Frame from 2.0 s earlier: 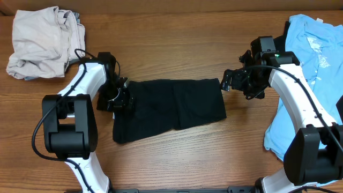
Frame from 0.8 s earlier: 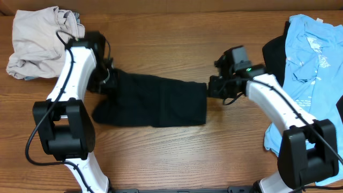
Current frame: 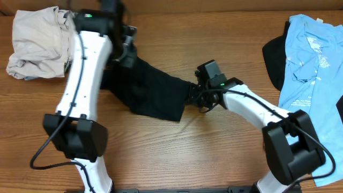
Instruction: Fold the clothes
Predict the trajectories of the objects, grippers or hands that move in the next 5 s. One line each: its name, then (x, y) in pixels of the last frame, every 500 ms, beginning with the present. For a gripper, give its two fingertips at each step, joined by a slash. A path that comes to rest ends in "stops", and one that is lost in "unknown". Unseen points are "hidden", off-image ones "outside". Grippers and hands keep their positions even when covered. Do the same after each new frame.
black garment with white tag: (147, 89) (160, 94) (162, 91) (162, 91) (162, 91) (162, 91) (165, 95) (167, 99) stops
robot's left gripper: (127, 66)/(128, 66) (164, 79)/(166, 81) (188, 87)/(205, 100) (143, 29)/(170, 36) (121, 30)/(149, 33) (121, 30)/(149, 33) (121, 34)/(149, 37) stops
robot's right gripper: (188, 100)/(188, 100) (239, 70)/(239, 70) (252, 72)/(256, 74) (223, 81)/(231, 85) (172, 104)/(181, 105) (170, 108)/(171, 108) (189, 125)/(199, 127) (175, 90)/(184, 91) (172, 88)/(180, 89) (181, 76)/(189, 77) (193, 68)/(205, 71)

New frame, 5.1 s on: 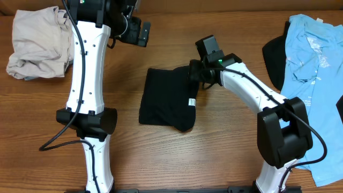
black garment with white tag: (169, 98) (169, 98) (169, 98) (168, 95) (162, 81) (159, 77) (159, 75) (158, 74) (135, 37) hidden hidden
robot's left gripper: (119, 35)/(147, 39) (144, 78)/(164, 82) (151, 111)/(167, 114) (143, 103)/(166, 110) (141, 75)/(161, 88) (166, 83)/(184, 98) (169, 82)/(183, 94) (173, 86)/(174, 86) (147, 45)/(148, 45) (72, 14)/(73, 14) (3, 5)/(4, 5)
robot's right gripper: (192, 72)/(204, 75) (232, 67)/(246, 74) (235, 67)/(251, 75) (235, 66)/(251, 74) (235, 66)/(251, 74) (235, 66)/(251, 74) (235, 66)/(252, 74) (235, 66)/(252, 74) (235, 66)/(252, 74) (235, 69)/(252, 77) (235, 71)/(252, 79)

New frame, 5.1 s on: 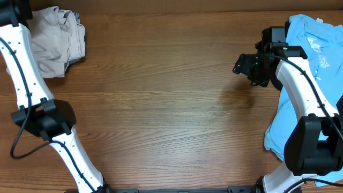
robot's left gripper: (6, 9)/(7, 9) (37, 34)/(40, 34) (56, 30)/(82, 30) (37, 6)/(68, 7) (16, 26)/(44, 23) (34, 47)/(58, 43) outside/(24, 5) outside/(24, 14) stops
robot's right gripper: (235, 71)/(252, 79) (235, 71)/(252, 79) (235, 70)/(252, 79) (235, 70)/(252, 79) (235, 69)/(252, 77) (232, 68)/(254, 78) (249, 37)/(277, 47) (275, 48)/(310, 59) (274, 51)/(309, 62) (263, 64)/(292, 70) (244, 105)/(269, 104)

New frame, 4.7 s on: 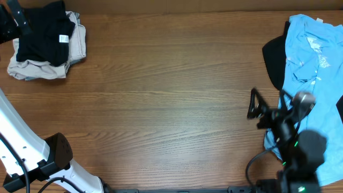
robot's left gripper: outside/(24, 14) outside/(24, 14) outside/(24, 14) outside/(24, 14) outside/(33, 12) (70, 38)/(105, 36) (74, 78)/(108, 77) (87, 100)/(117, 101) (82, 108)/(113, 108) (90, 113)/(118, 113) (90, 114)/(118, 113)
robot's right gripper: (253, 90)/(280, 91) (245, 106)/(270, 105) (244, 109)/(269, 109) stops

